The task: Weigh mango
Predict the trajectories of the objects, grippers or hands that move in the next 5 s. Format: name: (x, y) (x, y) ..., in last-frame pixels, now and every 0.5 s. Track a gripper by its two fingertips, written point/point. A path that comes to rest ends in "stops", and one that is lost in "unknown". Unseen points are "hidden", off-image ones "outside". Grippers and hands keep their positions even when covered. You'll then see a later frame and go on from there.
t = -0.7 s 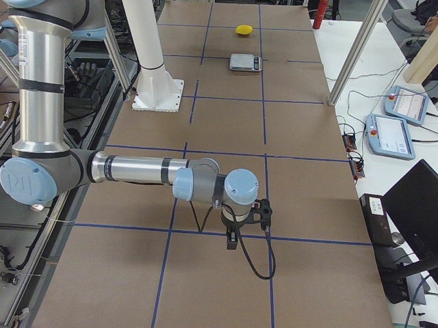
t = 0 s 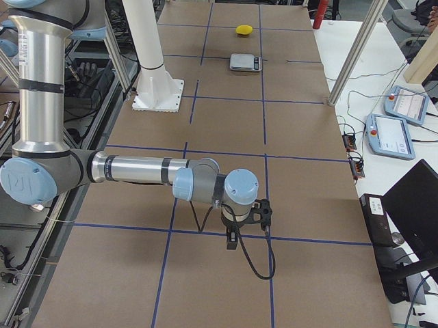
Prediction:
yellow mango: (244, 30) (244, 30) (244, 30) (244, 30) (244, 30) (244, 30) (244, 30) (244, 29) (246, 24) (247, 29) (247, 42)
right gripper: outside outside outside (242, 24)/(242, 20) (243, 28)/(243, 24) (243, 33)/(243, 28) (243, 34)/(243, 29) (243, 33)/(243, 28) (244, 28)/(245, 24) (246, 33)/(246, 29) (246, 46)/(247, 41)

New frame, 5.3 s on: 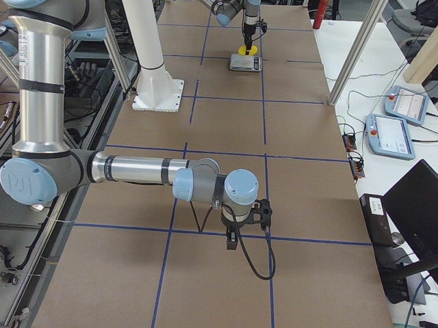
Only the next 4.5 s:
right gripper: (247, 55)/(248, 50) (251, 45)/(251, 41) (255, 36)/(255, 31) (258, 26)/(259, 22) outside outside outside outside outside outside

